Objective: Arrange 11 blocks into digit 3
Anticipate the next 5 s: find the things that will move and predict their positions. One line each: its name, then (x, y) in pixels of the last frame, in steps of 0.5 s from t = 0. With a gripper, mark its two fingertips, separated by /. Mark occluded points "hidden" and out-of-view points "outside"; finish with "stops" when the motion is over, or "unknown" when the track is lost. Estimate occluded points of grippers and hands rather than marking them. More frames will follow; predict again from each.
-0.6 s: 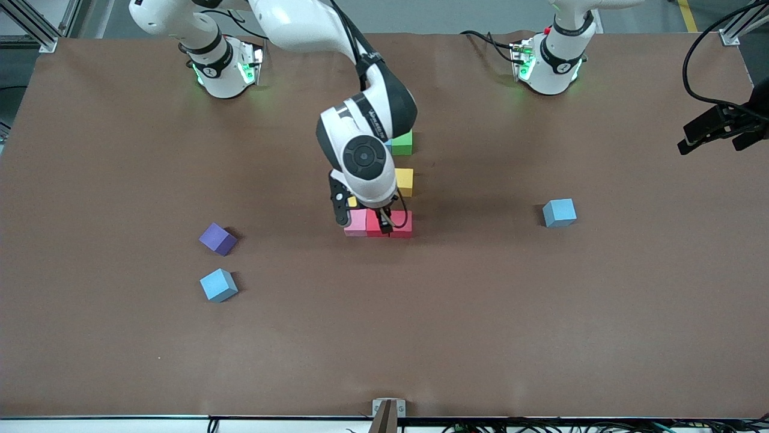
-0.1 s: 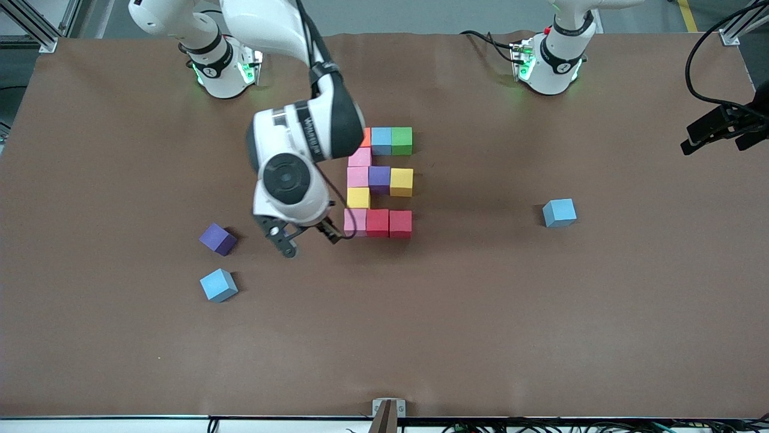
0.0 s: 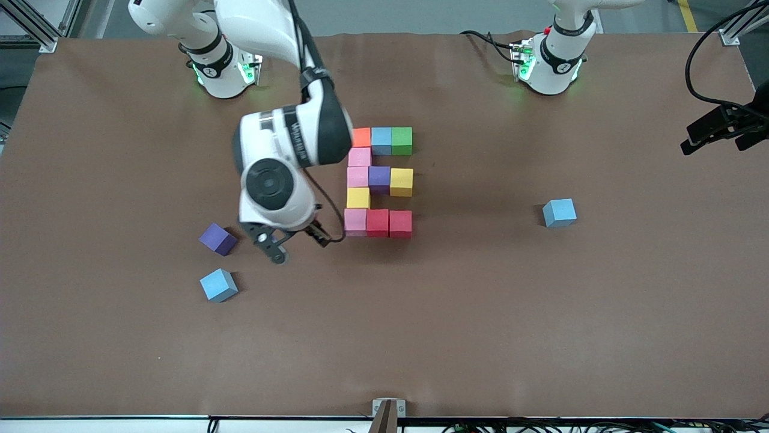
robot's left gripper: (683, 152)/(736, 146) (684, 152)/(736, 146) (683, 152)/(735, 147) (682, 152)/(734, 147) (682, 152)/(734, 147) (682, 152)/(733, 147) (682, 152)/(733, 147) (682, 152)/(733, 146) (683, 140)/(736, 135) (687, 137)/(740, 131) (691, 146)/(745, 143)
robot's right gripper: (293, 209)/(319, 236) (205, 242)/(239, 259) (162, 258)/(197, 270) (161, 261)/(200, 269) (135, 236)/(177, 243) (83, 194)/(128, 199) (41, 174)/(90, 177) (39, 175)/(86, 178) (31, 176)/(80, 178) (44, 163)/(92, 164) (45, 154)/(93, 156)

